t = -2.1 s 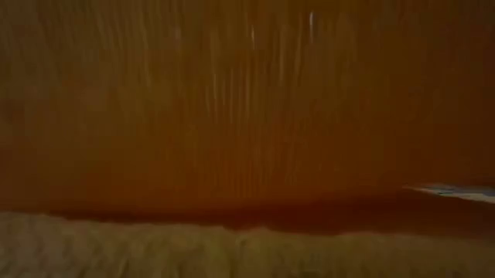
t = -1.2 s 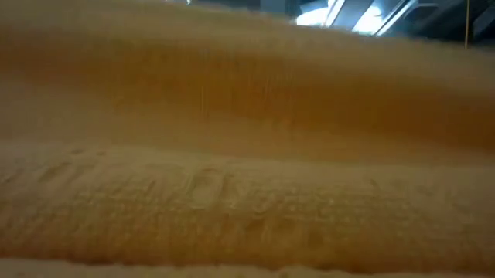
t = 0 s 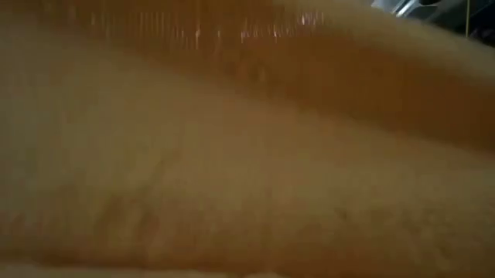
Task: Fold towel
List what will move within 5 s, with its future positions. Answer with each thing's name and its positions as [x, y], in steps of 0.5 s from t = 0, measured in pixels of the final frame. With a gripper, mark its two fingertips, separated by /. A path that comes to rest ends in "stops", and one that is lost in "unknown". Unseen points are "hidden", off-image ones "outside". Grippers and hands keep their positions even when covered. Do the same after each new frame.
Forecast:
yellow towel: [244, 143] [245, 171] [247, 199] [247, 216] [247, 216] [247, 216] [234, 209] [210, 200] [201, 197] [169, 197] [117, 202]
right gripper: outside outside outside outside outside outside outside [452, 154]/[438, 150] [394, 161]/[382, 156] [328, 186]/[314, 178] [190, 151]/[213, 173]

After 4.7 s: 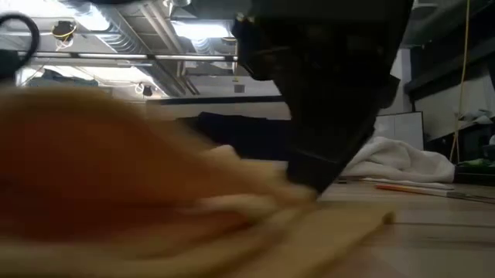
yellow towel: [147, 197] [97, 205] [97, 205] [97, 205] [97, 205] [93, 202] [86, 208] [63, 164] [48, 132] [50, 143] [54, 158]
right gripper: [311, 199]/[294, 189] [110, 119]/[159, 162] [66, 32]/[81, 42] [133, 89]/[126, 86] [200, 146]/[170, 129] [215, 196]/[177, 170] [189, 232]/[160, 207] outside outside [45, 26]/[56, 28] [108, 118]/[116, 118]

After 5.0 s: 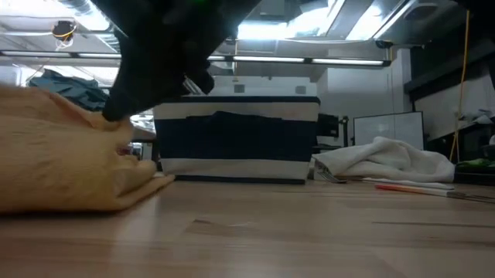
yellow towel: [54, 158] [55, 160] [55, 161] [56, 162] [56, 163] [56, 163] [56, 164] [57, 166] [57, 168] stops
right gripper: [108, 118]/[116, 118] [103, 118]/[119, 120] [98, 118]/[122, 122] [93, 118]/[125, 124] [87, 118]/[117, 122] [81, 117]/[110, 121] [75, 117]/[102, 120] [63, 94]/[94, 104] [52, 71]/[86, 88] [41, 61]/[79, 81] [32, 108]/[66, 116]

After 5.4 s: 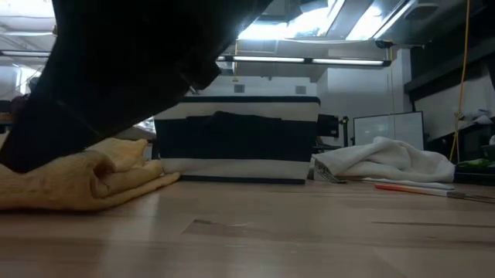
yellow towel: [58, 175] [58, 176] [60, 178] [54, 181] [59, 191] [67, 172] [78, 134] [85, 139] [101, 158] [108, 162] [108, 162]
left gripper: outside outside outside outside outside outside outside outside [35, 120]/[43, 120] [12, 143]/[19, 143] [7, 122]/[18, 123]
right gripper: [12, 170]/[23, 166] [0, 236]/[4, 220] [25, 215]/[32, 210] outside outside outside outside [170, 44]/[189, 40] [206, 116]/[215, 114] [218, 148]/[227, 145] [147, 119]/[170, 127]

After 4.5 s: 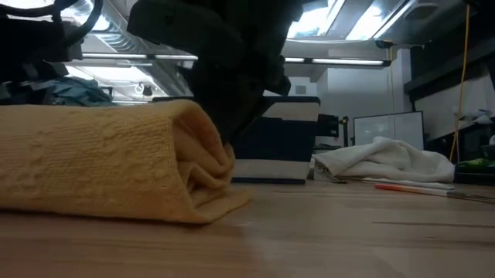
yellow towel: [108, 162] [108, 162] [108, 162] [111, 164] [116, 166] [116, 168] [114, 173] [111, 176] [104, 174] [97, 171] [86, 169]
left gripper: [12, 143]/[19, 143] [7, 122]/[18, 123] [3, 101]/[16, 104] [0, 89]/[15, 92] outside outside outside outside outside [66, 166]/[93, 158] [80, 139]/[99, 135]
right gripper: [218, 148]/[227, 145] [147, 119]/[170, 127] [75, 89]/[114, 110] [40, 99]/[91, 113] [58, 142]/[114, 135] [77, 119]/[125, 126] [111, 125]/[149, 137] [138, 130]/[169, 147] outside outside outside

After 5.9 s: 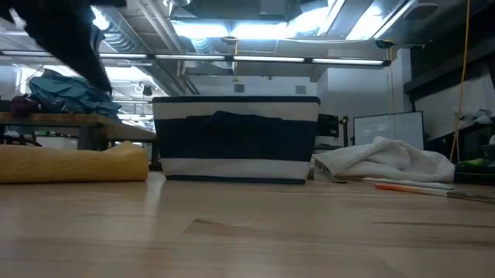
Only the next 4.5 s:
navy and white striped basket: [236, 140] [236, 140] [236, 140] [232, 140] [226, 139] [220, 139] [218, 139] [218, 139] [215, 139] [211, 139]
left gripper: [104, 90]/[111, 93] [97, 73]/[104, 70] [93, 71]/[99, 68] stops
right gripper: outside outside [368, 86]/[379, 85] [359, 101]/[370, 98] [344, 124]/[355, 121] [329, 148]/[339, 143] [326, 159]/[335, 154] [331, 161]/[336, 156] [327, 166]/[334, 161] [316, 173]/[329, 167]

